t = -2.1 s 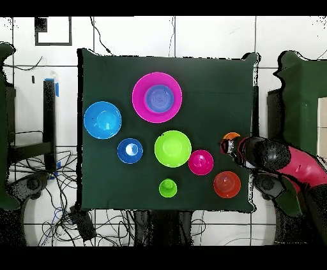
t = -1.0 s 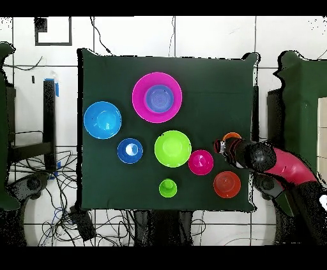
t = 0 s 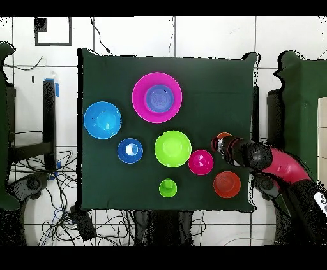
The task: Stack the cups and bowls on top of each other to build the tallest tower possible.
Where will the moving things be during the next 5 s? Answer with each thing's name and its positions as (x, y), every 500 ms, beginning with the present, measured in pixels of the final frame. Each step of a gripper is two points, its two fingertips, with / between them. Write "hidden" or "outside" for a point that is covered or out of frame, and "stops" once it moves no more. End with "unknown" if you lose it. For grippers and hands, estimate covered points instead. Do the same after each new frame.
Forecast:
orange cup: (224, 142) (229, 141) (236, 138) (247, 133) (247, 127) (218, 123) (188, 124) (171, 123) (165, 114) (164, 101) (162, 94)
gripper: (217, 140)/(220, 140) (221, 139)/(223, 139) (232, 135)/(232, 135) (246, 129)/(246, 129) (239, 123)/(239, 123) (208, 122)/(208, 122) (180, 122)/(180, 122) (160, 121)/(160, 121) (157, 111)/(157, 111) (158, 98)/(158, 98) (158, 87)/(158, 87)

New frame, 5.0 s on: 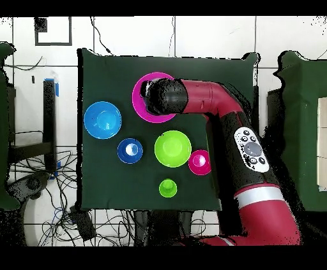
orange cup: (162, 94) (162, 94) (161, 95) (161, 95) (161, 96) (161, 98) (159, 99) (159, 100) (158, 101) (158, 104) (158, 105)
gripper: (158, 89)/(158, 89) (156, 87)/(158, 87) (151, 88)/(162, 89) (151, 88)/(162, 89) (152, 88)/(162, 89) (157, 88)/(167, 90) (159, 89)/(169, 91) (162, 90)/(172, 93) (163, 93)/(172, 95) (159, 94)/(167, 96) (158, 95)/(166, 97)

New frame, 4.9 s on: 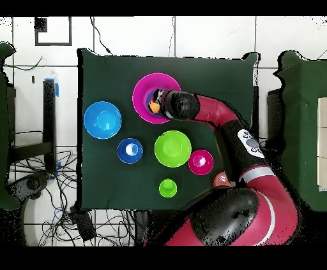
orange cup: (158, 105) (160, 106) (164, 105) (168, 100) (173, 93) (171, 94) (168, 96) (178, 95) (186, 92) stops
large magenta bowl: (157, 98) (158, 100) (158, 100) (158, 100) (158, 100) (158, 100) (158, 100) (161, 99) (165, 100) stops
periwinkle blue bowl: (160, 102) (161, 103) (162, 102) (162, 101) (162, 101) (162, 101) (163, 101) (165, 100) (169, 100) stops
gripper: (158, 94)/(167, 97) (161, 95)/(163, 96) (162, 95)/(163, 95) (165, 94)/(165, 94) (168, 89)/(168, 89) (163, 91)/(163, 91) (158, 94)/(159, 94) (174, 89)/(174, 89) (183, 86)/(183, 86) (179, 85)/(179, 85) (180, 85)/(180, 85)

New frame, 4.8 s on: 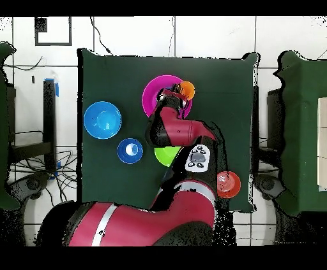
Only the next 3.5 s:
orange cup: (185, 91) (188, 89) (192, 86) (188, 90) (185, 94) (187, 95) (188, 97) (185, 101)
gripper: (179, 85)/(180, 85) (182, 83)/(182, 83) (186, 80)/(186, 80) (183, 83)/(183, 83) (178, 88)/(178, 88) (180, 89)/(180, 89) (182, 91)/(182, 91) (179, 95)/(180, 95)

